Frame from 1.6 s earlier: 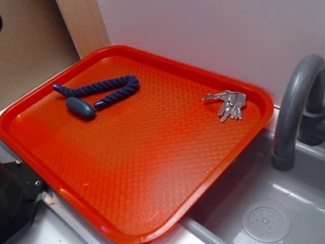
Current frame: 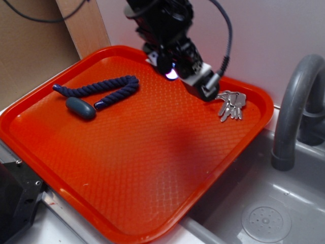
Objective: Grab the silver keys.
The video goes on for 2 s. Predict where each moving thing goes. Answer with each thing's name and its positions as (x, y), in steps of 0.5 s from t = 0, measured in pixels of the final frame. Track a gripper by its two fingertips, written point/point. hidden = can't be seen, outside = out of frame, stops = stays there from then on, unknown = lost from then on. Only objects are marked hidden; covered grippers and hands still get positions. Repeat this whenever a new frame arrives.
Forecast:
robot's right gripper: (179, 77)/(207, 92) (205, 67)/(210, 95) (223, 78)/(229, 105) (233, 95)/(238, 119) (232, 101)/(234, 111)

